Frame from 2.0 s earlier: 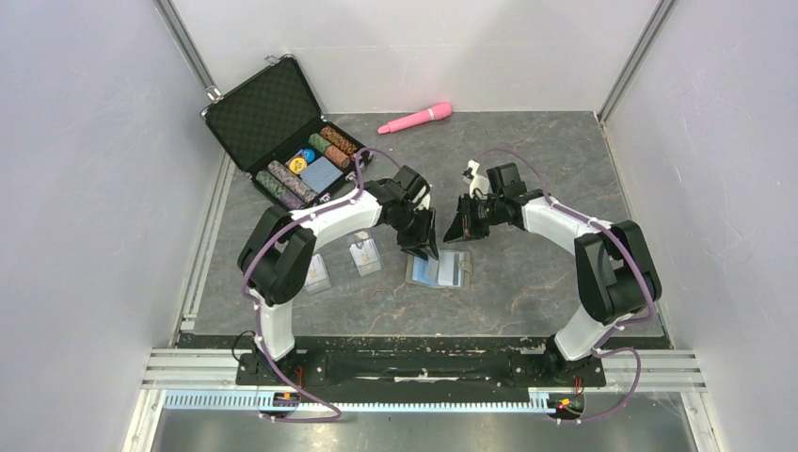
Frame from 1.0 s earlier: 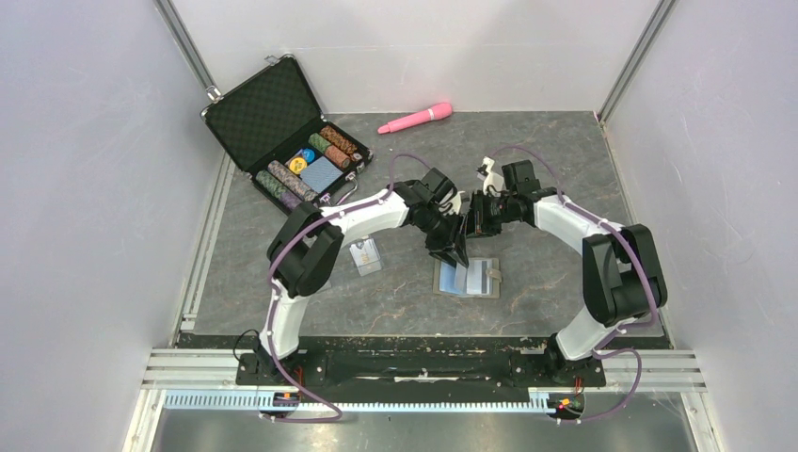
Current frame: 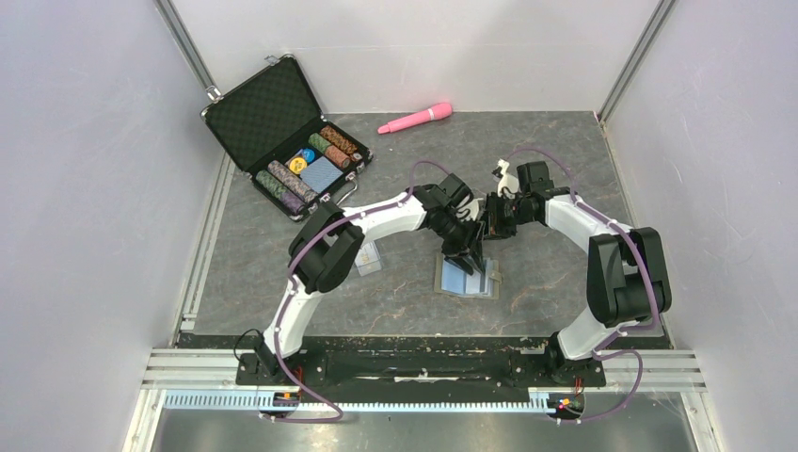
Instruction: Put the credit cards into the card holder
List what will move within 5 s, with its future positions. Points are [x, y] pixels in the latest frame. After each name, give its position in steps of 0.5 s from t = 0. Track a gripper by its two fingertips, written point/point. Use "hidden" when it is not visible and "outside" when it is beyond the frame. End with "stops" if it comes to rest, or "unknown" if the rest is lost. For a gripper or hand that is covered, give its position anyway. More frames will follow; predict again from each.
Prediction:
white credit card: [365, 255] [365, 255] [365, 255] [365, 254] [366, 252] [368, 257] [367, 265] [366, 269] [363, 273] [369, 259] [401, 228]
robot's left gripper: [473, 273]/[484, 272] [413, 228]/[422, 223] [359, 241]/[373, 234] [353, 256]/[361, 253] [358, 257]/[363, 256] [358, 265]/[359, 265] [357, 268]/[358, 268] [370, 259]/[372, 258] [371, 267]/[371, 267] [366, 250]/[366, 250] [407, 227]/[407, 227]
robot's right gripper: [471, 237]/[472, 238] [442, 232]/[445, 232] [386, 235]/[393, 236] [376, 246]/[380, 247] [378, 249]/[379, 250] [377, 262]/[379, 263] [377, 273]/[378, 273] [378, 276]/[380, 276] [378, 277]/[379, 277] [382, 253]/[394, 254] [428, 231]/[436, 231]

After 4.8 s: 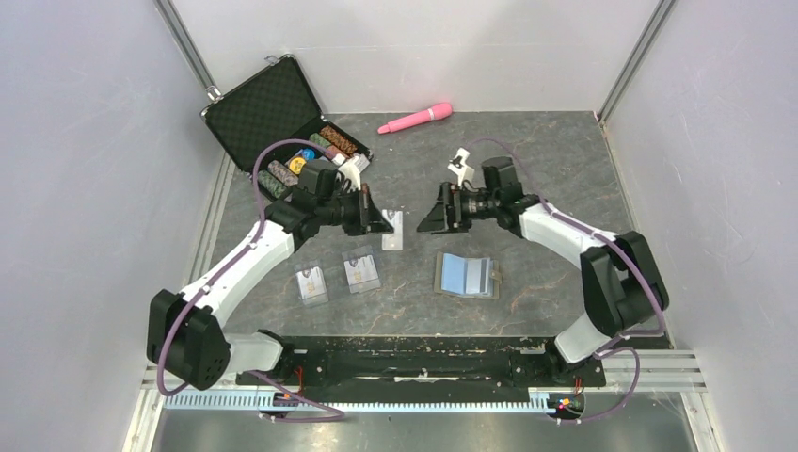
white credit card: [393, 230] [420, 225] [435, 234] [449, 243] [474, 268] [475, 273] [472, 275] [466, 276] [459, 275] stops
robot's left gripper: [392, 229]/[392, 229] [420, 225]/[420, 225] [425, 228]/[425, 228] [423, 242]/[427, 241] [434, 270]/[437, 270] [429, 279]/[429, 279] [428, 281]/[428, 281] stops
robot's right gripper: [417, 230]/[429, 231] [428, 232]/[430, 232] [428, 226]/[428, 226] [441, 234]/[441, 234] [476, 264]/[476, 264] [478, 272]/[478, 272] [474, 269]/[474, 269] [468, 271]/[468, 271] [462, 270]/[462, 270] [453, 273]/[453, 273] [451, 272]/[456, 273]

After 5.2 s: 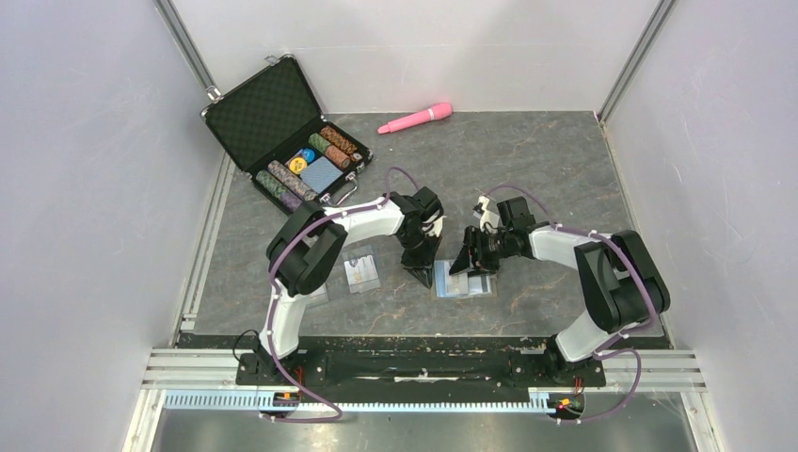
open card holder with blue sleeves: [465, 278] [468, 278] [471, 278] [477, 278] [481, 278] stops
robot's left gripper: [430, 285]/[430, 285] [434, 284]/[434, 284] [434, 284]/[434, 284] [437, 281]/[437, 281] [436, 272]/[438, 272] [409, 225]/[420, 225] [363, 242]/[374, 239] [343, 274]/[354, 270] [351, 276]/[356, 275] [375, 270]/[377, 270] [362, 262]/[370, 260]
robot's right gripper: [451, 272]/[461, 274] [453, 275]/[458, 276] [444, 273]/[453, 276] [444, 274]/[464, 276] [450, 274]/[476, 272] [454, 267]/[481, 262] [420, 251]/[444, 245] [373, 263]/[393, 258] [371, 267]/[386, 265] [378, 268]/[380, 268] [376, 269]/[378, 269]

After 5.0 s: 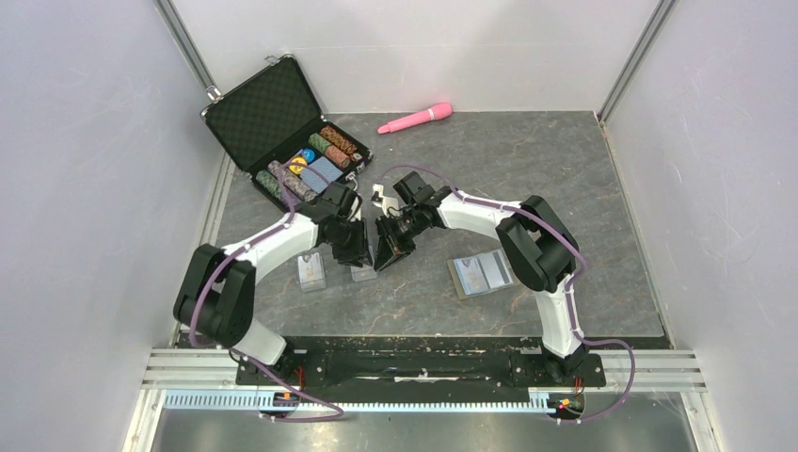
robot's left gripper: [363, 264]/[371, 262] [348, 271]/[357, 269] [357, 272]/[359, 271] [356, 272]/[363, 271] [356, 263]/[364, 263] [354, 268]/[362, 268] [352, 267]/[359, 268] [359, 270]/[359, 270] [360, 269]/[360, 269] [358, 269]/[365, 269] [352, 271]/[365, 270]

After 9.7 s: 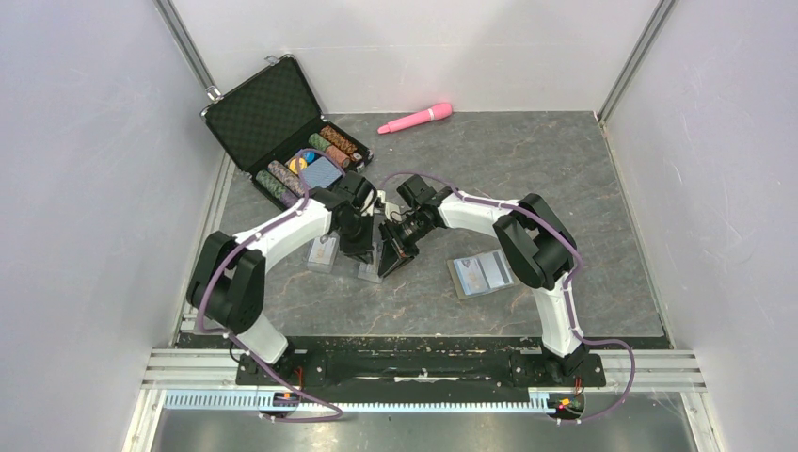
robot's left gripper: [371, 261]/[372, 261] [378, 261]/[381, 261] [370, 261]/[380, 260] [372, 257]/[380, 256] [382, 256]/[385, 256] [378, 254]/[378, 254] [355, 250]/[365, 248] [350, 264]/[362, 261] [363, 263]/[363, 263] [363, 267]/[367, 266] [355, 259]/[370, 259]
robot's right gripper: [380, 275]/[382, 275] [380, 275]/[382, 275] [382, 272]/[387, 271] [389, 253]/[399, 253] [395, 254]/[406, 254] stops

